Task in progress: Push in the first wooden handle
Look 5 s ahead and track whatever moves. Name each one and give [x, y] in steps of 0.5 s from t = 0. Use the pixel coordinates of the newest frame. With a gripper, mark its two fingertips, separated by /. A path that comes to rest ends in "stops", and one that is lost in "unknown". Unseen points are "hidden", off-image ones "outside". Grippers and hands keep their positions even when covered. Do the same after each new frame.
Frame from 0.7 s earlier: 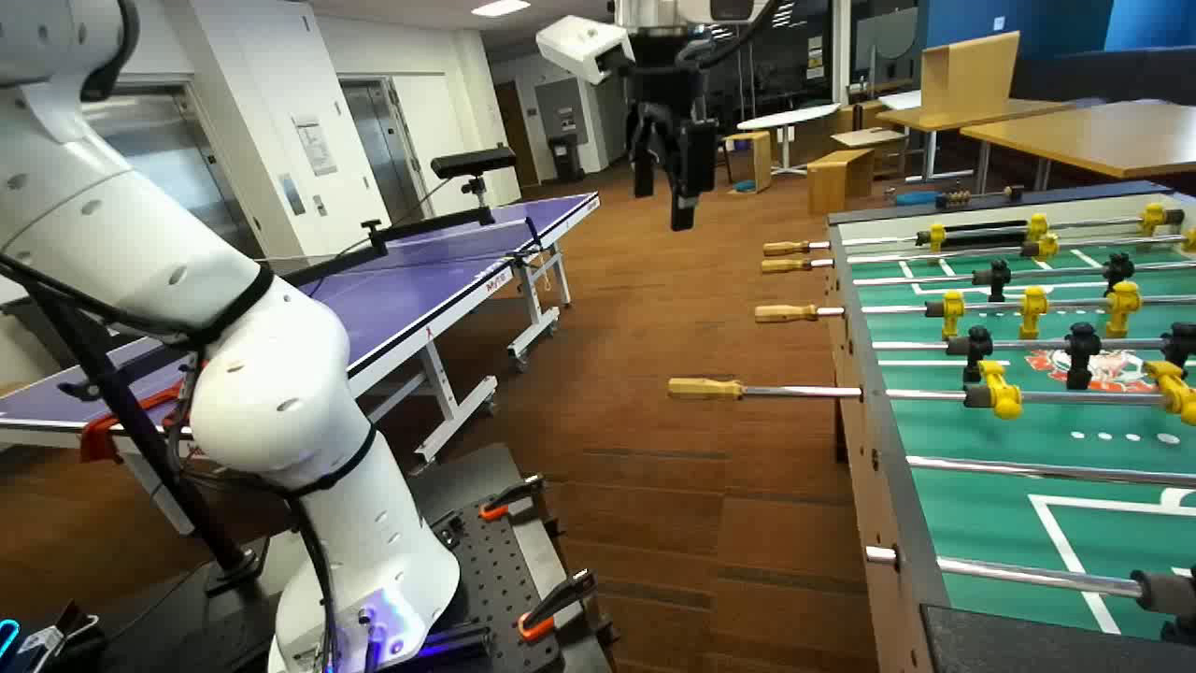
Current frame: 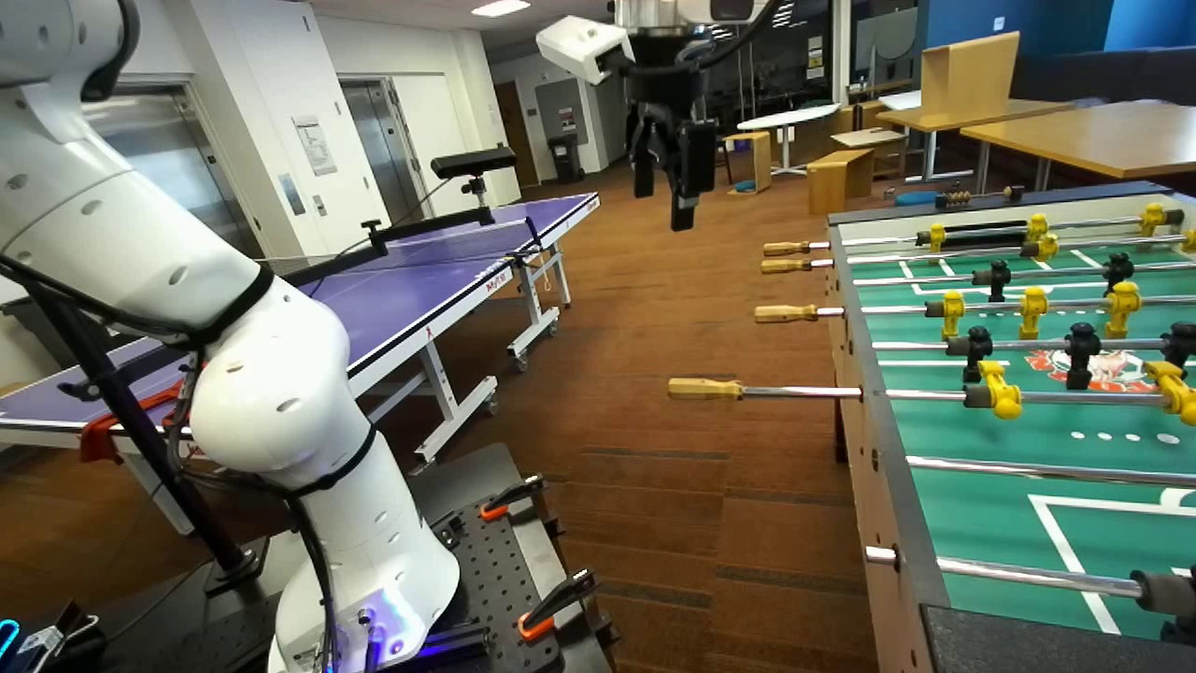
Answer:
wooden foosball rod handle: [706, 389] [706, 389] [706, 389] [706, 389] [706, 389] [706, 389] [706, 389] [708, 389] [716, 389] [725, 389] [747, 390]
gripper: [685, 227]/[648, 197] [677, 258]/[650, 234] [661, 337]/[646, 308] [650, 365]/[637, 335] [680, 385]/[679, 348] [684, 405]/[689, 369] [683, 402]/[687, 369] [686, 405]/[690, 378] [692, 404]/[694, 390] [706, 404]/[708, 390] [742, 406]/[743, 391]

